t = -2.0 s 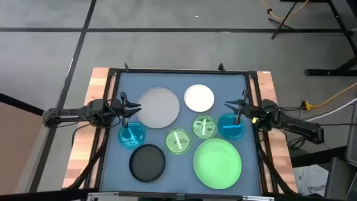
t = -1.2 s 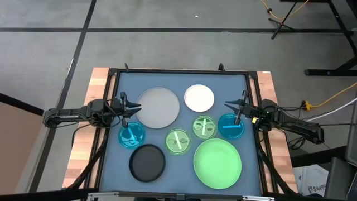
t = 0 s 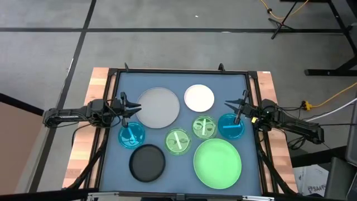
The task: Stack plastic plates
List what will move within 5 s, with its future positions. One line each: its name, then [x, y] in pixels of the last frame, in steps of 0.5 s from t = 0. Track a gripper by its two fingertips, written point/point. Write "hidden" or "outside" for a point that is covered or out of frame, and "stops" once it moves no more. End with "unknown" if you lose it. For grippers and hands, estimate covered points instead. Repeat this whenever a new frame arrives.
robot's right gripper: [225, 103]/[225, 101] [225, 101]/[226, 99] [226, 100]/[228, 95] [227, 101]/[230, 94] [224, 105]/[225, 97] [215, 109]/[215, 101] [209, 125]/[207, 118] [215, 140]/[213, 133] [215, 142]/[213, 135] [216, 144]/[214, 137] [216, 143]/[215, 138]

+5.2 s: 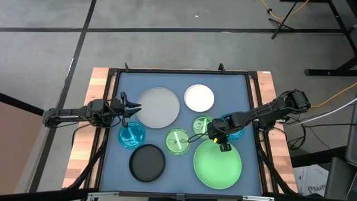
large green plate: [218, 164] [218, 164] [218, 166] [210, 161] [195, 144] [175, 116] [169, 110] [164, 105] [162, 103] [162, 104] [159, 107]
robot's right gripper: [216, 143]/[215, 139] [215, 142]/[215, 142] [215, 144]/[215, 144] [203, 140]/[203, 140] [194, 120]/[194, 120] [181, 93]/[181, 93] [173, 87]/[173, 87] stops

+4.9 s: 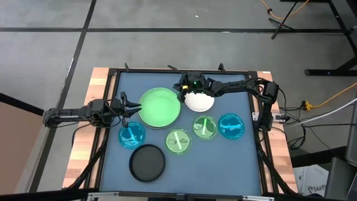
robot's left gripper: [141, 106]/[141, 108] [140, 104]/[140, 107] [138, 101]/[138, 104] [143, 100]/[143, 103] [155, 113]/[155, 115] [157, 131]/[157, 134] [150, 144]/[150, 146] stops
robot's right gripper: [173, 87]/[174, 85] [173, 87]/[174, 85] [176, 88]/[177, 86] [191, 80]/[191, 78] [192, 79]/[193, 77] [195, 82]/[195, 80] stops

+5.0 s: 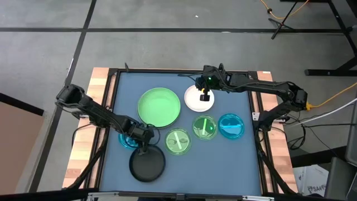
black plate: [147, 163] [147, 162] [151, 166] [155, 159] [166, 132] [166, 109] [158, 105] [160, 108] stops
robot's left gripper: [148, 144]/[149, 146] [148, 145]/[149, 147] [149, 149]/[149, 149] [153, 143]/[153, 143] [159, 118]/[159, 118] [155, 98]/[156, 98] [146, 97]/[147, 97] [147, 100]/[148, 100] [148, 100]/[148, 100] [146, 98]/[148, 99] [149, 96]/[151, 97]
robot's right gripper: [196, 84]/[196, 81] [196, 84]/[196, 81] [196, 84]/[196, 81] [196, 84]/[196, 81] [196, 84]/[196, 81] [196, 84]/[196, 81] [196, 84]/[196, 81] [196, 84]/[196, 81] [196, 84]/[196, 81] [196, 84]/[197, 81] [202, 78]/[203, 75]

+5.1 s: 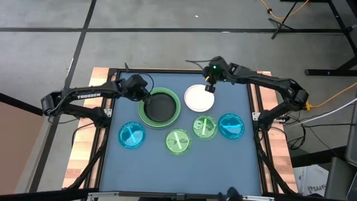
robot's right gripper: [205, 77]/[206, 75] [213, 80]/[214, 78] [210, 86]/[212, 82] [210, 90]/[211, 87] [209, 90]/[210, 86] [208, 92]/[209, 89] [208, 92]/[209, 90] [208, 91]/[208, 90] [206, 89]/[206, 89] [203, 88]/[203, 88] [202, 87]/[202, 87]

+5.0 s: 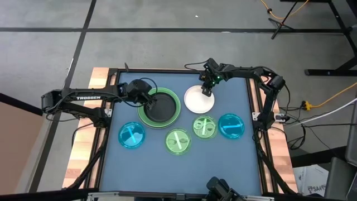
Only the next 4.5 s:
small white plate: [199, 99] [195, 94] [190, 88] [183, 89] [173, 99] [167, 100] [163, 102] [163, 104] [162, 106] [162, 107]
robot's left gripper: [155, 98]/[157, 100] [155, 96]/[156, 97] [152, 94]/[153, 96] [152, 94]/[154, 95] [153, 96]/[154, 98] [151, 102]/[152, 104] [146, 110]/[147, 112] [142, 115]/[143, 117] stops
robot's right gripper: [202, 87]/[202, 87] [197, 81]/[197, 81] [193, 72]/[193, 72] [184, 75]/[184, 75] [171, 83]/[171, 83] [167, 82]/[167, 82] [163, 86]/[163, 86] [162, 90]/[162, 90] stops

